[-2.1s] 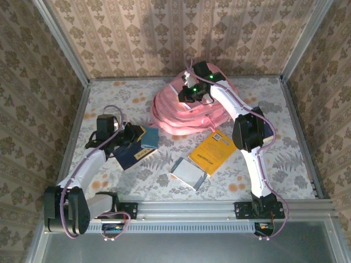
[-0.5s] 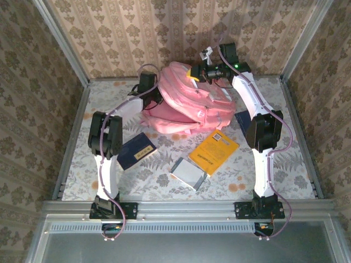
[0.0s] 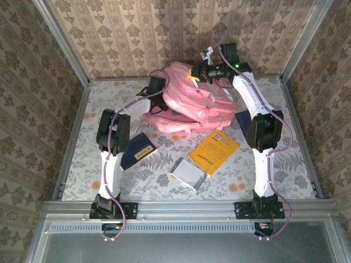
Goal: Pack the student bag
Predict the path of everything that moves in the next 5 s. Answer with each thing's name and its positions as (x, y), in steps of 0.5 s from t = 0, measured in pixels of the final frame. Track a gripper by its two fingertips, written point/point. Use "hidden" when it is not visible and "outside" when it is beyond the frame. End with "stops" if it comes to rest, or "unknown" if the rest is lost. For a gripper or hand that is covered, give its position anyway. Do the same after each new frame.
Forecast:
light grey notebook: (189, 174) (189, 174) (189, 174) (189, 174) (189, 174) (189, 174) (188, 174) (188, 175) (189, 173) (185, 169) (182, 157)
robot's left gripper: (172, 104)/(180, 96) (154, 100)/(161, 90) (134, 113)/(144, 105) (153, 135)/(167, 134) (168, 158)/(181, 161) (174, 166)/(186, 169) (174, 168)/(186, 170) (174, 169)/(182, 167) (177, 166)/(181, 165) (179, 165)/(180, 165) (165, 144)/(166, 144)
robot's right gripper: (187, 75)/(187, 76) (190, 78)/(190, 79) (171, 87)/(175, 87) (201, 104)/(209, 102) (209, 179)/(213, 179) (207, 187)/(208, 187) (204, 184)/(206, 184) (204, 184)/(205, 184) (204, 184)/(205, 184) (201, 181)/(206, 182) (198, 151)/(210, 153)

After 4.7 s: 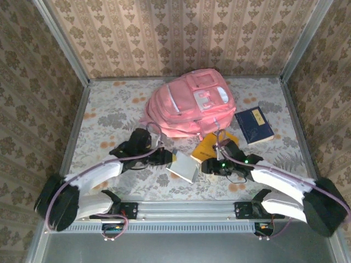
light grey notebook: (184, 167) (180, 150) (179, 142) (179, 140) (181, 141) (181, 142) (171, 136) (141, 130) (127, 138) stops
robot's left gripper: (174, 160)/(175, 159) (166, 143)/(167, 142) (166, 137)/(166, 137) (165, 138)/(166, 138) (168, 140)/(168, 139) (171, 143)/(172, 142) (161, 138)/(162, 137) (133, 132)/(135, 131) (121, 140)/(123, 139) (120, 138)/(122, 137) (119, 137)/(122, 136)
robot's right gripper: (202, 169)/(210, 170) (192, 148)/(201, 151) (185, 143)/(190, 147) (189, 141)/(189, 142) (190, 142)/(191, 142) (190, 143)/(191, 144) (193, 133)/(201, 134) (192, 111)/(211, 108) (171, 101)/(184, 99) (164, 99)/(171, 99) (164, 101)/(170, 102)

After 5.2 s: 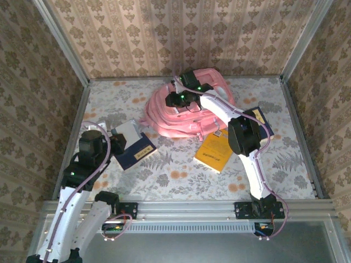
pink backpack: (190, 104) (189, 106) (187, 106) (187, 106) (187, 107) (187, 108) stops
light grey notebook: (126, 135) (129, 134) (144, 114) (159, 111) hidden hidden hidden hidden hidden hidden hidden
robot's left gripper: (120, 137)/(122, 136) (124, 135)/(126, 133) (136, 117)/(138, 116) (162, 110)/(163, 108) (164, 100)/(164, 99) (172, 100)/(175, 89) (152, 115)/(157, 102) (123, 124)/(133, 112) (153, 138)/(168, 137) (188, 149)/(202, 154) (199, 150)/(212, 154)
robot's right gripper: (166, 104)/(169, 104) (172, 96)/(172, 96) (178, 85)/(178, 86) (178, 83)/(178, 84) (178, 84)/(179, 84) (179, 86)/(179, 86) (183, 88)/(184, 89) (177, 97)/(186, 97) (210, 118)/(220, 118) (231, 151)/(240, 155) (223, 149)/(228, 155)

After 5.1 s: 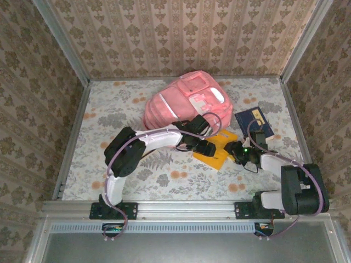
yellow book: (215, 150) (213, 149) (212, 148) (211, 148) (213, 149) (215, 150) (216, 149) (209, 142) (203, 134) (200, 132) (195, 129)
robot's left gripper: (199, 150)/(212, 154) (205, 153)/(215, 157) (206, 155)/(215, 158) (189, 146)/(202, 150) (195, 152)/(207, 156) (199, 156)/(210, 160) (195, 154)/(207, 157) (183, 138)/(195, 137) (190, 136)/(200, 133) (194, 131)/(196, 130) (192, 128)/(193, 127)
robot's right gripper: (223, 149)/(228, 155) (224, 147)/(227, 151) (222, 148)/(225, 152) (223, 149)/(226, 152) (222, 148)/(227, 154) (223, 147)/(227, 151) (227, 150)/(229, 151) (229, 144)/(230, 145) (210, 135)/(211, 135) (209, 134)/(210, 135) (202, 131)/(211, 136)

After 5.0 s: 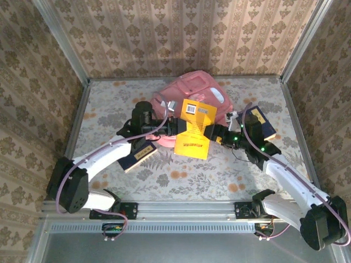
yellow book: (195, 129) (193, 129) (195, 123) (200, 113) (203, 107) (205, 105) (204, 106) (187, 107) (152, 111) (129, 126) (120, 132)
robot's left gripper: (192, 128)/(192, 127) (187, 127)/(188, 126) (182, 125)/(184, 121) (184, 125)/(187, 118) (192, 118)/(192, 114) (193, 117)/(193, 114) (192, 116)/(192, 114) (183, 115)/(183, 114) (130, 113)/(131, 112) (115, 136)/(118, 135) (113, 138)/(116, 136)
robot's right gripper: (202, 131)/(211, 136) (197, 128)/(198, 130) (201, 124)/(202, 125) (207, 112)/(208, 113) (207, 110)/(207, 111) (209, 109)/(210, 110) (208, 111)/(209, 112) (206, 114)/(209, 118) (192, 106)/(199, 108) (170, 108)/(176, 108) (166, 112)/(171, 112)

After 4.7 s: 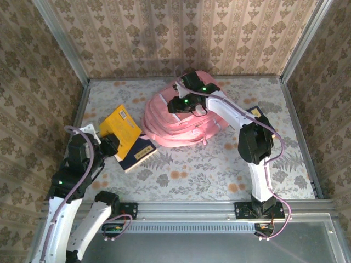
pink backpack: (187, 110) (187, 110) (186, 111) (190, 111) (192, 110) (192, 110) (192, 110) (192, 112) (191, 115) (190, 119) (190, 119)
yellow book: (120, 132) (120, 132) (126, 132) (138, 123) (155, 116) (169, 111) hidden hidden hidden hidden hidden
robot's left gripper: (113, 137)/(115, 136) (113, 138)/(116, 136) (118, 137)/(120, 136) (131, 126)/(133, 125) (149, 115)/(149, 114) (173, 112)/(174, 111) (196, 109)/(199, 102) (175, 116)/(181, 107) (141, 122)/(151, 115) (119, 143)/(131, 133) (111, 157)/(123, 144)
robot's right gripper: (169, 111)/(175, 110) (164, 114)/(168, 114) (171, 104)/(172, 104) (186, 87)/(186, 87) (188, 83)/(189, 83) (189, 81)/(189, 82) (189, 82)/(189, 82) (195, 85)/(195, 85) (193, 92)/(194, 92) (192, 100)/(195, 100) (178, 114)/(183, 111)

